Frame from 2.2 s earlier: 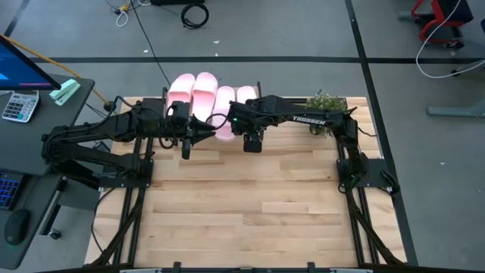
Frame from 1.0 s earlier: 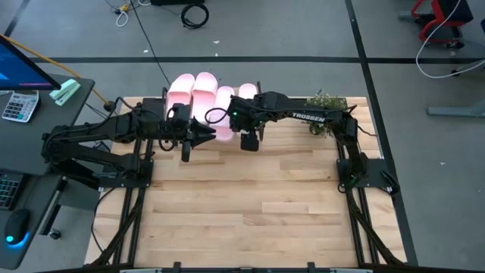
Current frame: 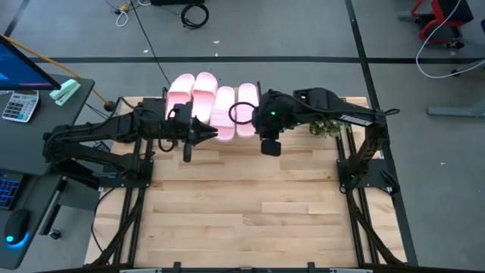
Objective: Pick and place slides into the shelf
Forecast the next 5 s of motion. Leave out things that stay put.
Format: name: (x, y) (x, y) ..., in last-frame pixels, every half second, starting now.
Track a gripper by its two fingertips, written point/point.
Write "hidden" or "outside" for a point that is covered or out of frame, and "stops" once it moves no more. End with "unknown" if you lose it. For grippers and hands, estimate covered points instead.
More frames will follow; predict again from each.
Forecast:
robot's left gripper: (217, 130)/(217, 134) (219, 126)/(219, 127) (206, 133)/(206, 133) (184, 123)/(184, 123) (181, 129)/(181, 129) (168, 124)/(168, 124) (170, 126)/(170, 126) (165, 121)/(165, 121) (172, 127)/(172, 127) (182, 136)/(182, 136) (186, 146)/(186, 146)
robot's right gripper: (254, 134)/(255, 128) (262, 134)/(262, 134) (273, 138)/(273, 138) (280, 146)/(280, 146) (273, 147)/(273, 147) (272, 148)/(272, 148) (272, 145)/(272, 145) (272, 146)/(272, 146) stops

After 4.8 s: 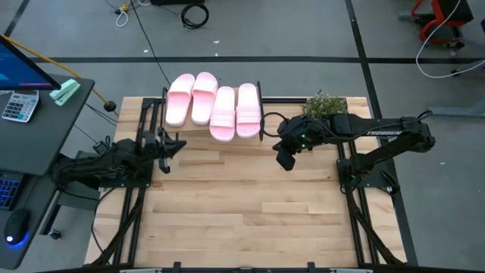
robot's left gripper: (185, 142)/(185, 142) (188, 151)/(188, 151) stops
robot's right gripper: (272, 149)/(272, 149) (272, 149)/(272, 149) (272, 149)/(272, 149) (280, 146)/(280, 146) (298, 141)/(298, 141) (305, 139)/(305, 139) (302, 142)/(302, 142) (304, 144)/(304, 144) (311, 141)/(311, 141) (309, 146)/(309, 146) (303, 157)/(303, 157)

